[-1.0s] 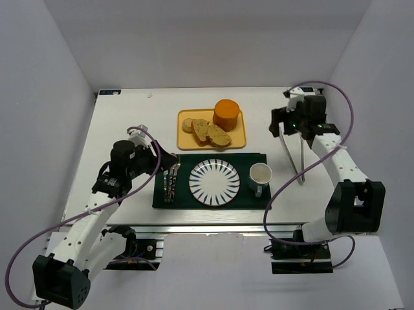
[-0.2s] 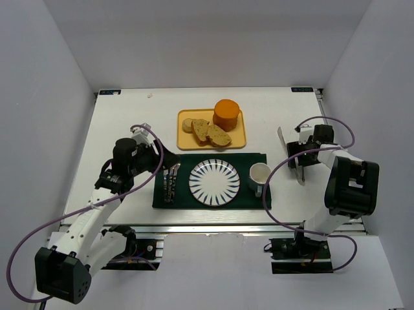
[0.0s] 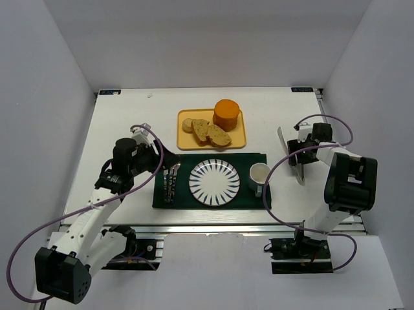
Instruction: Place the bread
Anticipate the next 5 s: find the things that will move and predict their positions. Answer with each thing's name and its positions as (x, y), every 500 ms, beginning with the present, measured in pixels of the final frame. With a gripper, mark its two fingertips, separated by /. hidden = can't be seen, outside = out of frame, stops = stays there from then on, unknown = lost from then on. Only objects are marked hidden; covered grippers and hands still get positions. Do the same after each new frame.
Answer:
round orange bread: (226, 114) (226, 114) (226, 114) (226, 114) (226, 114) (223, 114) (218, 112) (213, 129) (209, 159) (210, 172) (210, 177)
metal tongs: (295, 154) (293, 151) (250, 121) (237, 121) (237, 124) (239, 125) (241, 123) (245, 138) (243, 164) (243, 179) (243, 182)
robot's right gripper: (290, 162)/(303, 160) (293, 158)/(295, 158) (252, 129)/(257, 124) (238, 127)/(243, 121) (240, 128)/(244, 122) (245, 130)/(247, 127) (245, 124)/(247, 121) (248, 143)/(250, 140) (248, 169)/(249, 165) (249, 183)/(250, 179) (249, 188)/(251, 179)

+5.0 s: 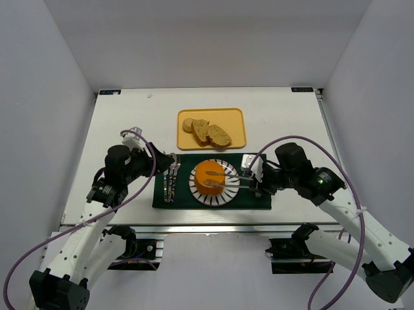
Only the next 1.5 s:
metal tongs: (243, 182) (244, 156) (267, 155) (290, 155)
robot's left gripper: (164, 161)/(173, 159) (171, 160)/(179, 158) (179, 158)/(187, 157) (176, 157)/(185, 156)
robot's right gripper: (249, 188)/(251, 179) (248, 160)/(251, 156) (291, 146)/(296, 145) (286, 160)/(303, 159)

